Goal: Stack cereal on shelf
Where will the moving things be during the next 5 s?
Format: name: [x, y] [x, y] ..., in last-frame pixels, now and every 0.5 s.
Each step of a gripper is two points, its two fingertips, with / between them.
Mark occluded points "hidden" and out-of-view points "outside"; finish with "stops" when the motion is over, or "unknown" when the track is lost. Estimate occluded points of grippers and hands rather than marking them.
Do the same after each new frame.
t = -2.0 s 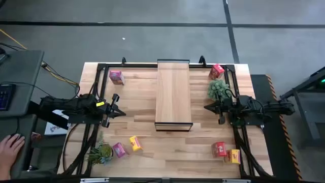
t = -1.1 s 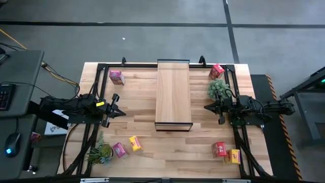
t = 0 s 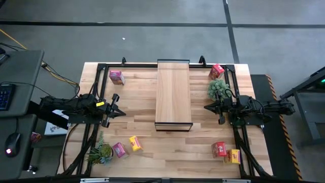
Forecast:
robot's right gripper: [204, 107]/[204, 107] [204, 107]/[204, 107] [204, 107]/[204, 107] [204, 107]/[204, 107] [204, 107]/[204, 107] [204, 107]/[204, 107] [204, 107]/[204, 107] [204, 107]/[204, 107] [216, 89]/[216, 89] [214, 65]/[219, 64] [214, 70]/[223, 66]

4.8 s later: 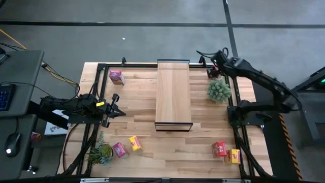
red cereal box: [216, 72] [216, 72] [218, 70] [219, 69] [211, 63] [198, 66] [188, 68] stops
robot's right gripper: [213, 70]/[223, 68] [213, 70]/[222, 66] [212, 72]/[221, 68] [216, 73]/[221, 71] [202, 62]/[207, 60] [185, 67]/[190, 65] [184, 65]/[190, 64] [183, 66]/[189, 66] stops

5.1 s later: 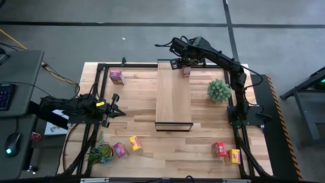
robot's left gripper: [126, 115]/[126, 115] [126, 115]/[126, 115] [126, 115]/[126, 115] [126, 115]/[126, 115] [126, 115]/[126, 115] [126, 115]/[126, 115] [126, 115]/[126, 115] [126, 115]/[126, 115] [126, 115]/[126, 115] [124, 112]/[124, 112] [123, 86]/[124, 88]
robot's right gripper: [180, 66]/[188, 64] [183, 60]/[191, 59] [190, 53]/[198, 50] [203, 56]/[203, 56] [196, 69]/[196, 69] [191, 71]/[191, 71] [189, 73]/[189, 73] [192, 75]/[192, 75] [196, 83]/[196, 83] [199, 84]/[199, 84] [199, 83]/[199, 83]

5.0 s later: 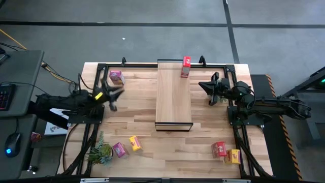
purple cereal box: [117, 78] [117, 78] [117, 78] [117, 78] [117, 78] [117, 78] [117, 77] [120, 75] [147, 78] [178, 93] [181, 88]
robot's left gripper: [123, 86]/[124, 88] [116, 71]/[121, 77] [113, 67]/[115, 74] [117, 70]/[116, 77] [117, 72]/[116, 79] [116, 69]/[115, 76] [116, 73]/[115, 79] [116, 73]/[116, 76] [143, 77]/[142, 80] [172, 85]/[170, 87] [177, 82]/[174, 85]

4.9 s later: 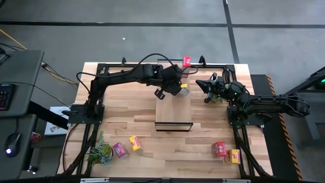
robot's left gripper: [176, 82]/[174, 85] [179, 80]/[175, 85] [181, 76]/[177, 82] [171, 72]/[170, 78] [172, 86]/[172, 86] [176, 83]/[176, 83] [176, 81]/[176, 81] [177, 82]/[177, 82] [178, 81]/[178, 82] [177, 79]/[177, 79] [179, 84]/[179, 84]
robot's right gripper: [196, 81]/[196, 81] [196, 81]/[196, 81] [196, 81]/[196, 81] [196, 81]/[196, 81] [196, 81]/[196, 81] [195, 81]/[195, 81] [191, 82]/[191, 82] [189, 82]/[189, 82] [188, 84]/[188, 84] [187, 87]/[187, 87] [187, 87]/[187, 87]

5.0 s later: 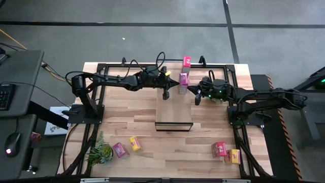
robot's left gripper: [179, 84]/[179, 84] [178, 82]/[178, 82] [179, 79]/[179, 79] [179, 80]/[179, 80] [173, 74]/[173, 74] [151, 90]/[151, 90] [143, 112]/[140, 120] [142, 135]/[136, 145] [140, 143]/[132, 151] [139, 140]/[131, 146] [139, 139]/[132, 144]
robot's right gripper: [187, 87]/[187, 87] [188, 87]/[188, 87] [189, 86]/[189, 86] [189, 85]/[189, 85] [191, 85]/[191, 85] [194, 84]/[194, 84] stops

